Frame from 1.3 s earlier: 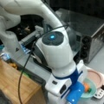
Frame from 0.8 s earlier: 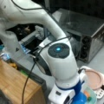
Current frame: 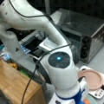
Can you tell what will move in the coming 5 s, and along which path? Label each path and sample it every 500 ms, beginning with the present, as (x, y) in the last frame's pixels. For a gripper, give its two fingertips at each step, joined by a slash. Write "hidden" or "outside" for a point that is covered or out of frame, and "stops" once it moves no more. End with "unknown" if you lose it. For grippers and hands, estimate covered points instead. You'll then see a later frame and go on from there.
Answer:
mint green bowl: (86, 102) (86, 102) (83, 102) (79, 102) (78, 102) (78, 102) hidden hidden hidden (78, 102) (78, 102)
orange toy carrot: (87, 102) (87, 102) (85, 102) hidden hidden hidden hidden hidden hidden hidden hidden
gripper: outside outside outside outside outside outside outside/(80, 100) outside/(80, 90) (67, 96)/(80, 83) (66, 81)/(79, 69) (61, 66)/(73, 56)

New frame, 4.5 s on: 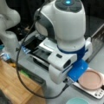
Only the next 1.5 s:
gripper: (66, 81)/(79, 69) (61, 66)/(73, 56) (52, 56)/(63, 47) (49, 54)/(60, 45)

